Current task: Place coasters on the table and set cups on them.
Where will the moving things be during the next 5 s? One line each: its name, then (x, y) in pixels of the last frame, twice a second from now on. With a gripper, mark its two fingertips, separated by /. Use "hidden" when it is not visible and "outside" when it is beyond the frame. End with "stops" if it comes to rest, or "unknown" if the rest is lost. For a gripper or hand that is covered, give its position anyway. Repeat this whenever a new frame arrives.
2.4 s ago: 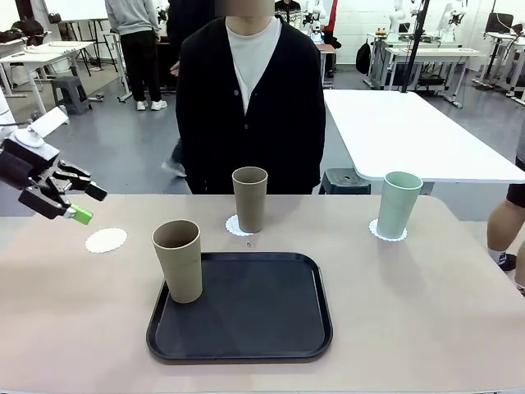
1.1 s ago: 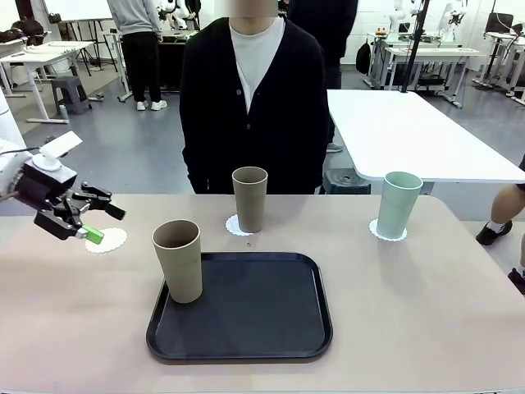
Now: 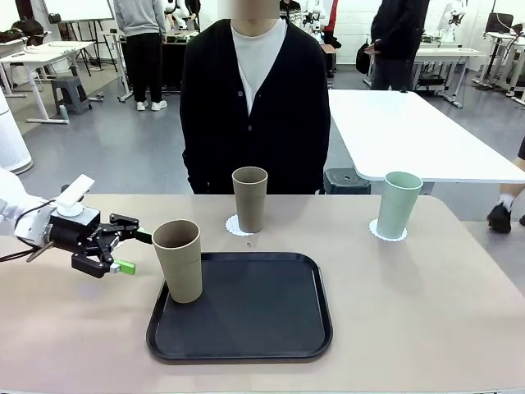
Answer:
brown cup: (180, 259) (180, 259) (180, 259) (180, 260) (182, 262) (186, 264) (186, 263) (168, 230) (146, 190) (125, 149) (75, 136)
robot's left gripper: (136, 270)/(154, 241) (145, 272)/(163, 243) (159, 270)/(176, 243) (166, 274)/(184, 248) (174, 279)/(193, 253) (193, 273)/(197, 268) (181, 280)/(200, 258) (154, 214)/(175, 194) (117, 155)/(138, 141) (119, 158)/(141, 144) (71, 146)/(90, 132)

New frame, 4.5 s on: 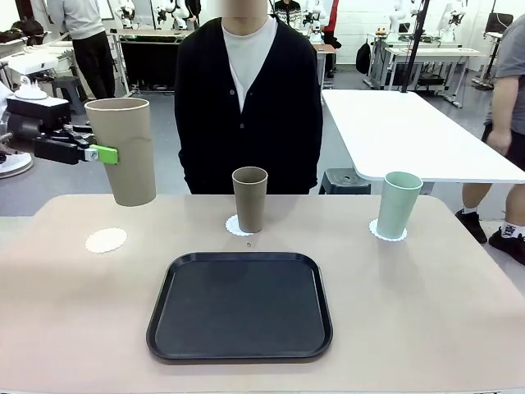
brown cup: (125, 149) (75, 136) (35, 125) (38, 128) (48, 144) (68, 183) (77, 199) (85, 200) (89, 201) (91, 205) (94, 209)
robot's left gripper: (119, 158)/(141, 144) (71, 146)/(90, 132) (29, 133)/(48, 119) (29, 134)/(49, 120) (45, 153)/(62, 137) (65, 196)/(82, 176) (74, 213)/(91, 193) (84, 212)/(98, 193) (85, 213)/(99, 194) (88, 217)/(101, 199) (93, 219)/(105, 201)

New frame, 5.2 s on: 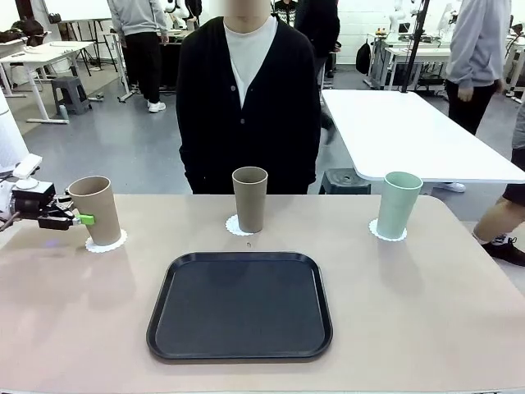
robot's left gripper: (95, 221)/(106, 203) (94, 220)/(107, 202) (94, 222)/(107, 205) (92, 228)/(106, 210) (87, 230)/(103, 212) (80, 226)/(95, 208) (48, 230)/(68, 210) outside/(25, 188) (1, 196)/(22, 162) (10, 182)/(29, 152) outside/(19, 156)

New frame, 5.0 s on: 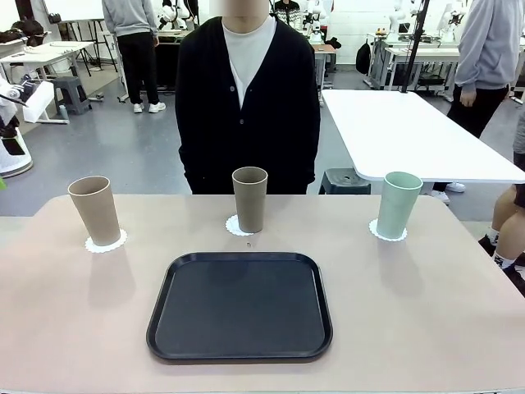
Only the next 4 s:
robot's left gripper: outside/(19, 156) (0, 187)/(20, 155) (17, 173)/(9, 148) outside outside outside outside outside outside

